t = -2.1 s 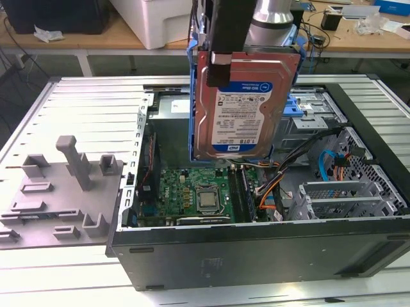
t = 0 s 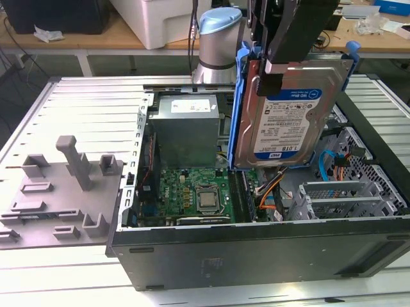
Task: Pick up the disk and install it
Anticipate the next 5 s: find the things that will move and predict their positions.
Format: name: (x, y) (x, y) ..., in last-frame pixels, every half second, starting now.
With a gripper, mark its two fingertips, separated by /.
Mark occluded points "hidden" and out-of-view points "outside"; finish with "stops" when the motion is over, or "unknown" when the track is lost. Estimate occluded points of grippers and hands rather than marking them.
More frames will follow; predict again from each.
hard disk in blue caddy: (287, 111) (289, 112) (292, 113) (296, 115) (304, 115) (315, 116) (322, 117) (336, 119) (349, 121) (364, 123) (373, 124)
gripper: (262, 82)/(269, 95) (262, 83)/(269, 97) (266, 85)/(273, 99) (270, 86)/(277, 100) (276, 86)/(282, 101) (287, 87)/(294, 101) (297, 88)/(305, 102) (312, 89)/(321, 104) (324, 91)/(334, 105) (342, 92)/(353, 107) (353, 93)/(364, 108)

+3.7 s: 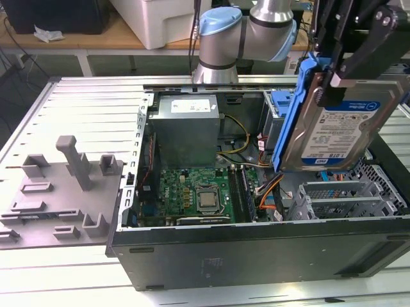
hard disk in blue caddy: (341, 120) (355, 122) (368, 123) (377, 125) (377, 125) (378, 126) (380, 127) stops
gripper: (318, 90)/(327, 104) (330, 91)/(340, 106) (347, 92)/(358, 107) (355, 94)/(367, 108) (355, 94)/(367, 109) (356, 94)/(368, 109) (358, 94)/(370, 109) (361, 96)/(373, 110) (362, 97)/(375, 112) stops

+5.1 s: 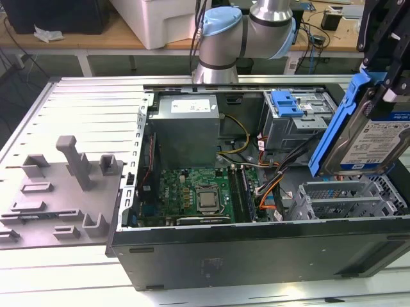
hard disk in blue caddy: (382, 129) (381, 131) (382, 134) (381, 137) (380, 140) (378, 142) (377, 143) (377, 144) (376, 145) stops
gripper: (361, 99)/(373, 114) (360, 101)/(372, 116) (362, 105)/(374, 120) (361, 108)/(373, 123) (359, 111)/(371, 127) (358, 114)/(369, 129) (357, 115)/(369, 130) (356, 117)/(368, 132) (356, 118)/(367, 133) stops

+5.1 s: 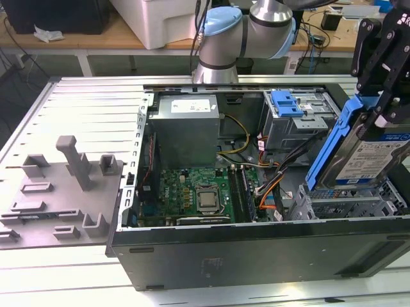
hard disk in blue caddy: (375, 147) (374, 148) (374, 150) (373, 151) (372, 152) (371, 152) (370, 154) (370, 155) (369, 156) stops
gripper: (355, 120)/(366, 135) (355, 121)/(366, 136) (355, 123)/(366, 138) (355, 124)/(366, 139) (354, 125)/(365, 141) (354, 126)/(364, 142) (353, 127)/(363, 143) (352, 129)/(363, 144) (351, 130)/(362, 146) stops

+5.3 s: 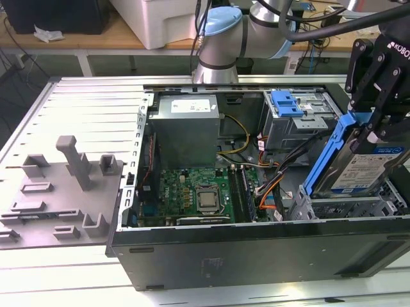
hard disk in blue caddy: (367, 159) (367, 159) (367, 159) (367, 160) (366, 161) (364, 162) (363, 164) (363, 165) (362, 166) stops
gripper: (350, 133)/(360, 148) (350, 133)/(360, 148) (350, 133)/(360, 149) (349, 134)/(359, 150) (348, 136)/(358, 151) (348, 137)/(357, 153) (347, 139)/(357, 154) (346, 140)/(356, 156) (346, 142)/(355, 157) (345, 143)/(354, 159) (344, 145)/(354, 160)

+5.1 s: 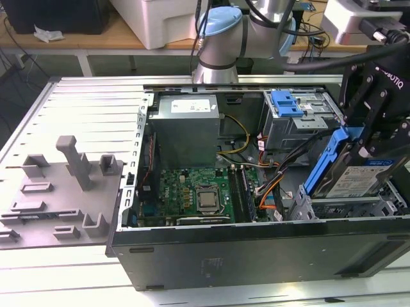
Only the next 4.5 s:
hard disk in blue caddy: (360, 169) (359, 170) (355, 176) (336, 200) (335, 201) stops

